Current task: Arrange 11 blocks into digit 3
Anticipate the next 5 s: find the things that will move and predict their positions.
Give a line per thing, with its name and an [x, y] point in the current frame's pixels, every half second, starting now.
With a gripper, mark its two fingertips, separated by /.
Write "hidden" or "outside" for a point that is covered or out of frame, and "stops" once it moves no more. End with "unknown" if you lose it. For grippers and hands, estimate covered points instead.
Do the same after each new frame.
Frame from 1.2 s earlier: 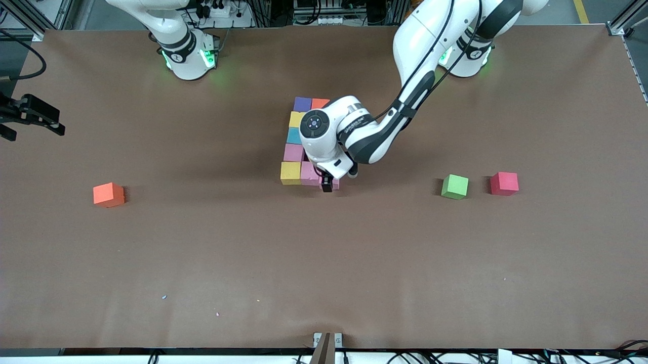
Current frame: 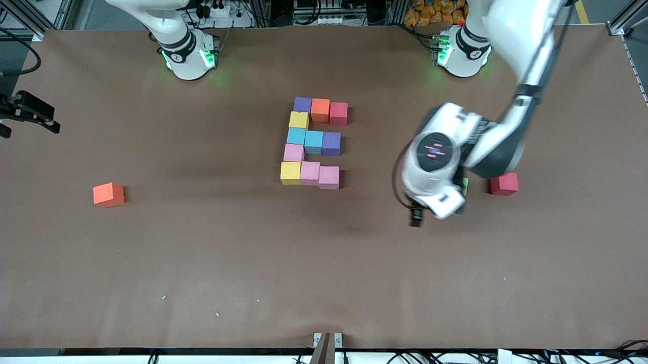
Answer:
robot's left gripper: [414, 219]/[415, 188] [494, 220]/[500, 187] [533, 178]/[552, 150] [549, 162]/[584, 147] [519, 137]/[562, 134] [533, 130]/[579, 130] [532, 129]/[578, 130] stops

